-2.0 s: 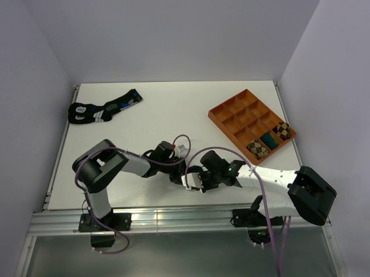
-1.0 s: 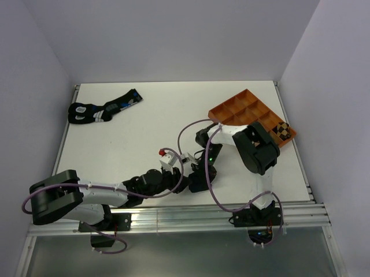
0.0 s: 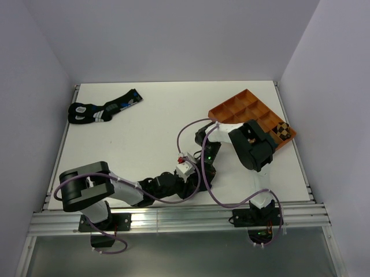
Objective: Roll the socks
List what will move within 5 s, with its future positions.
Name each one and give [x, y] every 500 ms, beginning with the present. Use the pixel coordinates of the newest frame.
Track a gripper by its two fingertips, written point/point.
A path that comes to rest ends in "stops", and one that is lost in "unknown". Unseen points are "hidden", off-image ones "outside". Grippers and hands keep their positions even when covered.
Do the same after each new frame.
dark navy sock: [199, 183] [199, 183] [198, 184] [194, 184] [194, 187] [192, 190] [192, 190] [191, 189] [194, 188] [195, 186] [195, 185]
robot's left gripper: [195, 184]/[199, 188] [202, 187]/[202, 187] [201, 187]/[201, 187] [194, 188]/[194, 188] [194, 192]/[194, 192] [194, 192]/[194, 192] [193, 192]/[193, 192] [190, 190]/[191, 189] [177, 179]/[180, 178] [181, 178]/[184, 179] [191, 181]/[195, 184]
robot's right gripper: [204, 189]/[204, 188] [206, 189]/[206, 187] [205, 177]/[207, 171] [213, 170]/[215, 162] [209, 188]/[207, 178] [205, 195]/[202, 188] [202, 196]/[199, 189] [199, 191]/[198, 190] stops

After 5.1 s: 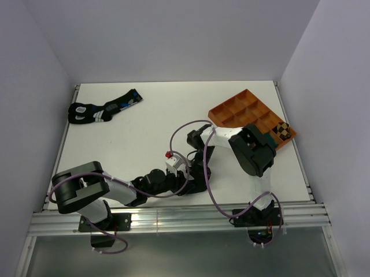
robot's left gripper: [191, 182]/[195, 185] [194, 186]/[195, 187] [201, 187]/[201, 187] [199, 188]/[199, 188] [196, 188]/[196, 188] [196, 190]/[196, 190] [196, 191]/[196, 191] [195, 191]/[195, 191] [194, 192]/[194, 192] [182, 178]/[183, 177] [177, 170]/[177, 169]
robot's right gripper: [201, 190]/[200, 189] [201, 189]/[201, 189] [206, 190]/[207, 185] [208, 171]/[210, 164] [214, 175]/[215, 166] [210, 192]/[208, 181] [206, 199]/[202, 190] [202, 196]/[200, 188] [198, 193]/[197, 187] [196, 190]/[195, 186] [200, 183]/[199, 180]

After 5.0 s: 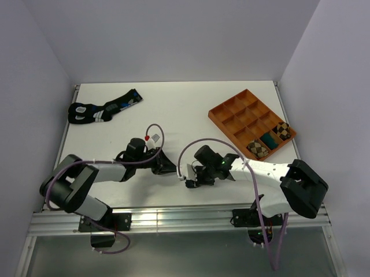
dark navy sock: [193, 183] [201, 164] hidden hidden hidden hidden hidden hidden hidden hidden hidden
robot's left gripper: [177, 170]/[178, 169] [171, 165]/[172, 165] [168, 168]/[169, 168] [169, 168]/[170, 168] [169, 169]/[170, 169] stops
robot's right gripper: [199, 184]/[199, 181] [207, 166]/[207, 163] [246, 117]/[248, 115] [274, 111]/[277, 110] [274, 117]/[277, 116] [270, 123]/[273, 123] [267, 125]/[269, 124] [266, 130]/[269, 129] [266, 132]/[269, 132] [266, 132]/[272, 131] [265, 130]/[273, 130]

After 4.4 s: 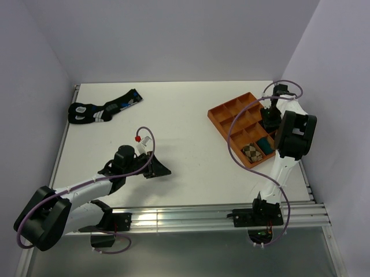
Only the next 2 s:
robot's left gripper: [169, 172]/[170, 172] [170, 172]/[170, 172] [169, 172]/[170, 171] [165, 159]/[166, 159] [160, 158]/[161, 158]
robot's right gripper: [266, 132]/[271, 132] [265, 131]/[272, 130] [265, 123]/[274, 122] [252, 121]/[269, 116] [213, 143]/[224, 128]

